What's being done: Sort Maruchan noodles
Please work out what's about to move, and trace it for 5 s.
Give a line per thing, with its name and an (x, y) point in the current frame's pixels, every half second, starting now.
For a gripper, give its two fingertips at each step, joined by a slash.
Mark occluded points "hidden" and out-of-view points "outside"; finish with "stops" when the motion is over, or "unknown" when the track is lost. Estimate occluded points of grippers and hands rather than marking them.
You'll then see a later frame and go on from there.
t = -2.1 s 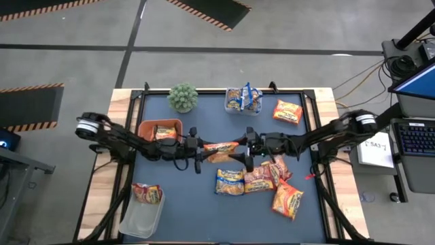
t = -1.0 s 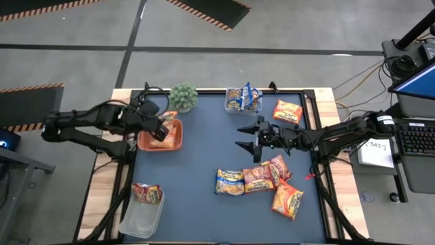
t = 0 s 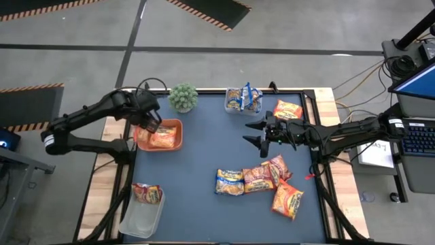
blue noodle packet: (230, 182) (230, 182) (230, 182) (230, 182) (230, 182) (230, 182) (230, 182) (230, 182) (229, 182) (229, 182) (222, 156)
robot's left gripper: (141, 120)/(145, 122) (143, 124)/(147, 127) (146, 125)/(150, 128) (147, 123)/(152, 126) (141, 117)/(147, 121) (147, 115)/(152, 120) (187, 126)/(190, 133) (198, 144)/(201, 152) (201, 153)/(203, 161) stops
robot's right gripper: (243, 136)/(245, 126) (243, 136)/(245, 126) (243, 136)/(245, 126) (243, 137)/(245, 126) (243, 137)/(245, 126) (243, 138)/(245, 127) (240, 142)/(243, 134) (230, 163)/(230, 159) (225, 183)/(226, 179) (227, 188)/(227, 188) (218, 162)/(218, 162)

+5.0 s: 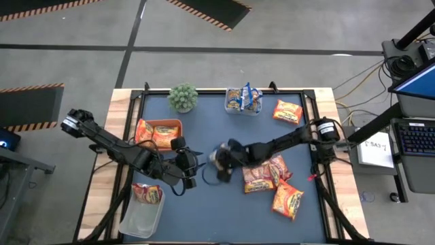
blue noodle packet: (222, 156) (224, 147) (224, 148) (224, 148) (224, 148) (224, 148) (224, 148) (224, 148) (224, 148) (223, 149) (221, 145)
robot's left gripper: (202, 153)/(205, 161) (205, 158)/(207, 165) (213, 155)/(213, 157) (216, 147)/(216, 147) (214, 149)/(214, 149) (216, 147)/(216, 147) (217, 148)/(217, 148) (214, 149)/(214, 149) stops
robot's right gripper: (218, 162)/(218, 162) (227, 151)/(227, 151) (239, 147)/(239, 147) (238, 138)/(238, 138) (233, 141)/(235, 139) (226, 142)/(233, 138) (226, 142)/(234, 137) (224, 142)/(231, 136) (220, 144)/(226, 138) (218, 147)/(221, 143) (219, 146)/(220, 144)

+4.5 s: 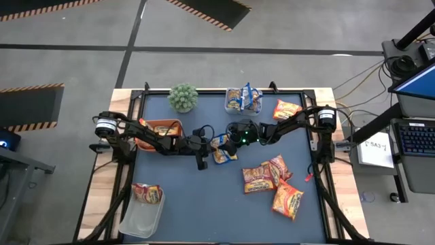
blue noodle packet: (223, 149) (221, 145) (220, 141) (222, 129) (226, 112) (231, 95) (231, 91) (230, 94) stops
robot's left gripper: (213, 150)/(213, 150) (212, 148)/(212, 148) (208, 142)/(208, 142) (200, 128)/(200, 128) stops
robot's right gripper: (218, 147)/(221, 143) (219, 146)/(220, 144) (218, 142)/(219, 141) (223, 111)/(224, 110) (234, 88)/(236, 87) (232, 85)/(234, 85) (230, 90)/(231, 90) (227, 95)/(229, 95) (226, 95)/(233, 92) (228, 120)/(234, 117) (242, 164)/(245, 160)

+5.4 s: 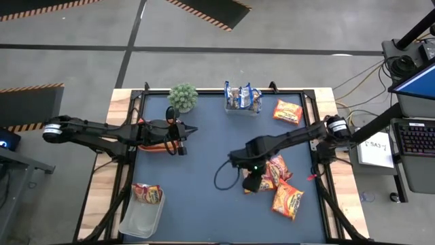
red noodle packet: (258, 179) (258, 179) (244, 172) (231, 166) (225, 163) (224, 163) (223, 163) (222, 163) (221, 163) (222, 163) (224, 164)
robot's left gripper: (197, 128)/(197, 128) (197, 128)/(197, 128) (197, 128)/(197, 128) (201, 138)/(201, 138) (209, 156)/(209, 156) (212, 164)/(212, 164) (212, 165)/(212, 165) (212, 165)/(212, 165) (212, 165)/(212, 165) (212, 165)/(212, 165) (218, 165)/(218, 165)
robot's right gripper: (256, 182)/(257, 178) (260, 183)/(261, 183) (235, 168)/(235, 168) (238, 166)/(238, 166) (238, 163)/(238, 163) (238, 169)/(242, 165) (235, 164)/(243, 158) (226, 167)/(232, 161) (223, 163)/(228, 159) (226, 162)/(233, 158) (230, 161)/(236, 157)

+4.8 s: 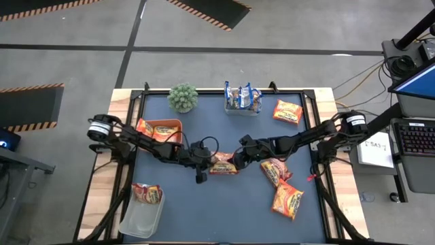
red noodle packet: (224, 163) (225, 164) (226, 164) (224, 163) (222, 162) (222, 163) (221, 164) (220, 167) (217, 175) stops
robot's left gripper: (213, 165)/(213, 165) (226, 165)/(226, 165) (228, 166)/(228, 166) (219, 165)/(219, 165) (215, 165)/(215, 165) (216, 165)/(216, 165) (216, 165)/(216, 165) (216, 158)/(216, 159) (217, 155)/(217, 166) (220, 158)/(220, 169) (220, 167)/(219, 168)
robot's right gripper: (227, 161)/(234, 156) (235, 160)/(241, 155) (237, 162)/(242, 158) (232, 163)/(237, 160) (229, 164)/(234, 160) (223, 164)/(228, 159) (223, 162)/(226, 160) (222, 163)/(223, 162) (220, 172)/(220, 170) stops

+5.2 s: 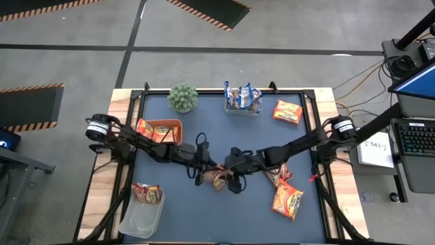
red noodle packet: (217, 176) (216, 171) (209, 196) (201, 206) (199, 210) (200, 209) (200, 207) (200, 208) (205, 199) (209, 186) (211, 178)
robot's left gripper: (220, 168)/(220, 168) (211, 171)/(211, 171) (196, 185)/(196, 185) (196, 190)/(196, 190) (197, 201)/(197, 201) (201, 193)/(201, 193) (199, 190)/(199, 190) (202, 203)/(202, 203) (207, 192)/(207, 192) (210, 174)/(210, 174) (208, 168)/(208, 168)
robot's right gripper: (219, 176)/(219, 169) (216, 169)/(217, 157) (224, 163)/(225, 151) (226, 178)/(227, 168) (218, 186)/(218, 177) (218, 185)/(218, 175) (216, 184)/(216, 175) (216, 181)/(216, 178) (217, 181)/(217, 180) (221, 184)/(221, 183) (221, 189)/(221, 188)

